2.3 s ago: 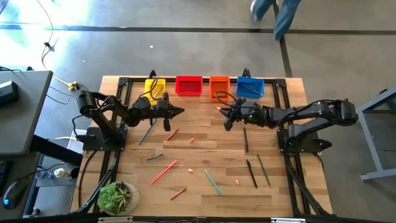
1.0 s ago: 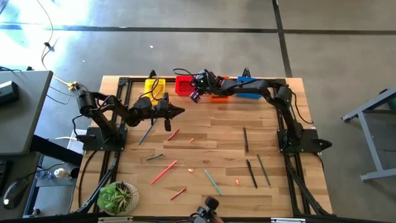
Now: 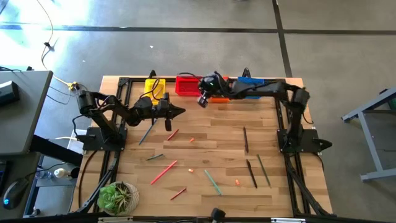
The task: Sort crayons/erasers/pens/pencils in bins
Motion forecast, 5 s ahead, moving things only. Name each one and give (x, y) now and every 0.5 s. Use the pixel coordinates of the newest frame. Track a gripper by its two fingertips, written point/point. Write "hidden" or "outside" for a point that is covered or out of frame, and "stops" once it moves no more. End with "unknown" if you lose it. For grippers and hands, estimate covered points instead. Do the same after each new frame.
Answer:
red crayon: (173, 134) (173, 134) (173, 134) (173, 134) hidden (173, 134) (173, 134) (173, 134) hidden hidden (182, 131)
robot's left gripper: (186, 111)/(186, 111) (186, 112)/(186, 112) (192, 115)/(192, 115) (199, 125)/(199, 125) (179, 135)/(179, 135) (170, 129)/(172, 132) (167, 129)/(170, 134) (169, 132)/(172, 136) (170, 135)/(172, 139) (169, 136)/(170, 137) (176, 134)/(176, 134)
robot's right gripper: (199, 90)/(199, 90) (210, 104)/(210, 104) (229, 105)/(229, 105) stops

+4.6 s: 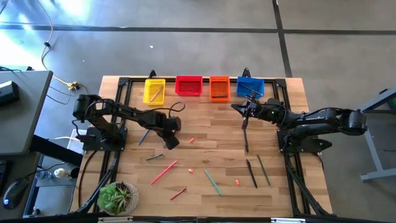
red crayon: hidden (182, 131) (194, 124) (200, 115) (200, 114) (200, 113) (200, 112) (200, 111) (200, 111) (198, 109) (199, 99)
robot's left gripper: (170, 136)/(170, 137) (178, 132)/(178, 133) (196, 125)/(196, 125) (200, 118)/(200, 118) (200, 116)/(200, 116) (201, 114)/(201, 115) (201, 113)/(201, 115) (199, 113)/(200, 118) (193, 109)/(194, 112) (186, 112)/(186, 113) (184, 112)/(184, 112)
robot's right gripper: (231, 105)/(231, 105) (231, 105)/(231, 105) (227, 110)/(227, 110) (209, 113)/(209, 110) (201, 110)/(201, 106) (201, 108)/(201, 107) (201, 107)/(201, 107) (201, 107)/(201, 107) (200, 109)/(200, 108) (199, 106)/(200, 106) (198, 98)/(198, 98)

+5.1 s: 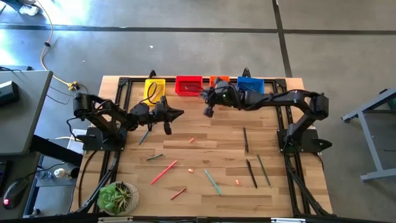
red crayon: (200, 95) hidden hidden hidden hidden (219, 89) stops
robot's left gripper: (184, 112)/(184, 112) (184, 113)/(184, 113) (184, 113)/(184, 113) (184, 113)/(184, 113) (185, 114)/(185, 114) (185, 115)/(185, 115) (185, 114)/(185, 114) (185, 118)/(185, 118) (180, 122)/(180, 122) (165, 126)/(165, 127) (153, 125)/(154, 126)
robot's right gripper: (200, 94)/(200, 94) (214, 86)/(214, 85) (217, 85)/(217, 85) (217, 86)/(218, 85) (215, 79)/(217, 77) (213, 95)/(213, 95) (217, 104)/(217, 104) stops

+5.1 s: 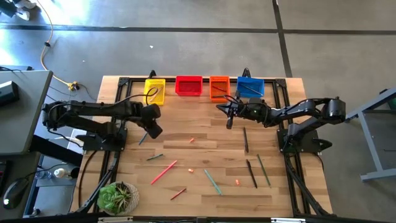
blue-grey pen: (147, 133) (147, 133) (147, 133) (154, 130) (161, 128) (168, 125) (180, 121) (194, 125) (198, 128) stops
robot's left gripper: (153, 124)/(154, 126) (151, 121)/(154, 124) (153, 123)/(155, 125) (155, 126)/(155, 126) (156, 127)/(157, 127) (172, 123)/(172, 123) (185, 115)/(185, 115) (189, 113)/(189, 113) (186, 123)/(186, 123) (184, 130)/(184, 130) (179, 128)/(179, 128)
robot's right gripper: (216, 106)/(216, 106) (216, 106)/(216, 106) (216, 106)/(216, 106) (216, 106)/(216, 106) (216, 106)/(216, 106) (216, 106)/(216, 106) (215, 107)/(215, 107) (210, 117)/(210, 112) (206, 126)/(207, 120) (207, 128)/(207, 123) (207, 128)/(206, 123)

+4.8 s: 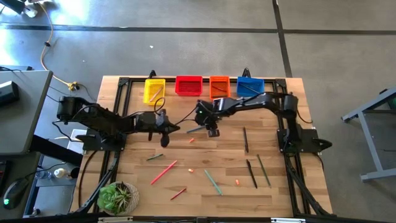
blue-grey pen: (199, 128) (199, 128) (199, 126) (205, 123) hidden hidden (249, 89) stops
robot's right gripper: (206, 128)/(205, 123) (208, 127)/(207, 123) (211, 125)/(211, 124) (213, 123)/(213, 122) (217, 112)/(217, 111) (250, 92)/(251, 92) (264, 87)/(264, 87) (259, 87)/(259, 86) (258, 88)/(258, 87) (256, 91)/(256, 91) (256, 91)/(258, 87)

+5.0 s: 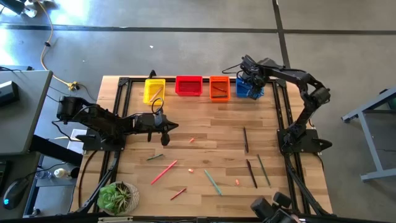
robot's left gripper: (179, 126)/(179, 126) (179, 126)/(179, 126) (181, 123)/(181, 123) (182, 125)/(182, 125) (181, 127)/(181, 127) (180, 125)/(180, 125) (180, 130)/(180, 130) (185, 133)/(185, 133) (190, 139)/(191, 143) (191, 138)/(193, 143) (193, 135)/(193, 136)
robot's right gripper: (256, 91)/(258, 87) (237, 90)/(237, 90) (224, 104)/(224, 104) (223, 113)/(223, 113) (224, 108)/(224, 108) (224, 104)/(224, 104) (220, 110)/(220, 110) (209, 116)/(209, 116) (208, 108)/(208, 108) stops

